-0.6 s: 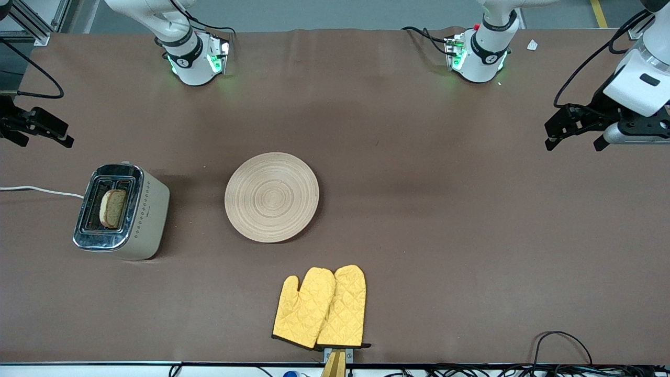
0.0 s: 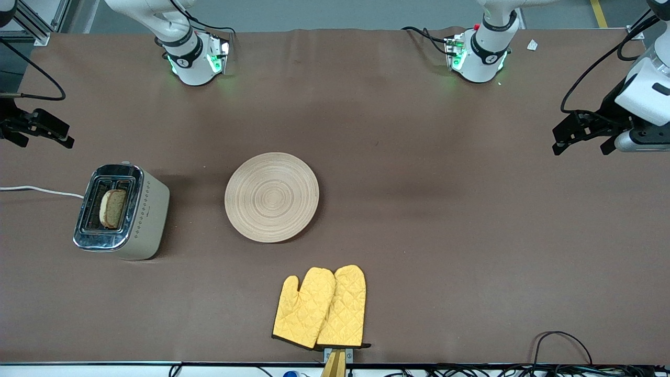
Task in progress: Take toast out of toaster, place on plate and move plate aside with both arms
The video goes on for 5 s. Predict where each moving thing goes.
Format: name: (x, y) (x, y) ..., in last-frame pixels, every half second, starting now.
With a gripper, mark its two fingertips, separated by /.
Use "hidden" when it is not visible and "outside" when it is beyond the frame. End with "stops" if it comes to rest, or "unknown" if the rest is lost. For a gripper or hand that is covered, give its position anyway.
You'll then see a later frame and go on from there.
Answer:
slice of toast: (113, 208) (113, 208) (113, 208) (113, 208) (106, 208) (144, 204) (194, 200) (236, 196) (271, 193) (265, 194) (261, 195)
robot's left gripper: (555, 152)/(599, 152) (555, 152)/(599, 152) (555, 153)/(599, 152) (555, 153)/(599, 152) (555, 153)/(599, 152) (555, 153)/(599, 152) (535, 158)/(574, 159) (453, 195)/(474, 196) (359, 215)/(378, 212) (308, 201)/(328, 200) (300, 199)/(315, 199)
robot's right gripper: (28, 143)/(70, 144) (58, 182)/(96, 184) (81, 201)/(115, 204) (91, 202)/(120, 204) (103, 204)/(108, 204) (126, 197)/(129, 197) (205, 193)/(207, 193) (267, 186)/(269, 186) (259, 186)/(262, 186) (235, 184)/(252, 189) (177, 186)/(201, 190)

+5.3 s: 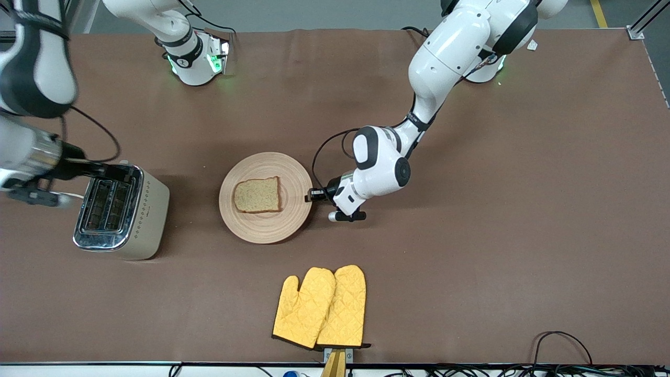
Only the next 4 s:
slice of toast: (256, 195) (255, 205) (339, 206) (425, 206) (449, 216) stops
round wooden plate: (266, 198) (265, 203) (354, 204) (441, 206) (463, 216) stops
robot's left gripper: (304, 199)/(309, 199) (302, 204)/(305, 204) (394, 218)/(396, 219) (488, 221)/(488, 222) (508, 229)/(508, 230) (526, 235)/(531, 244) (524, 225)/(556, 246) (539, 194)/(582, 205) (538, 162)/(582, 167)
robot's right gripper: (98, 175)/(128, 180) (4, 171)/(52, 173) (17, 166)/(66, 164) (16, 166)/(63, 164) (19, 167)/(63, 165) (25, 167)/(67, 167) stops

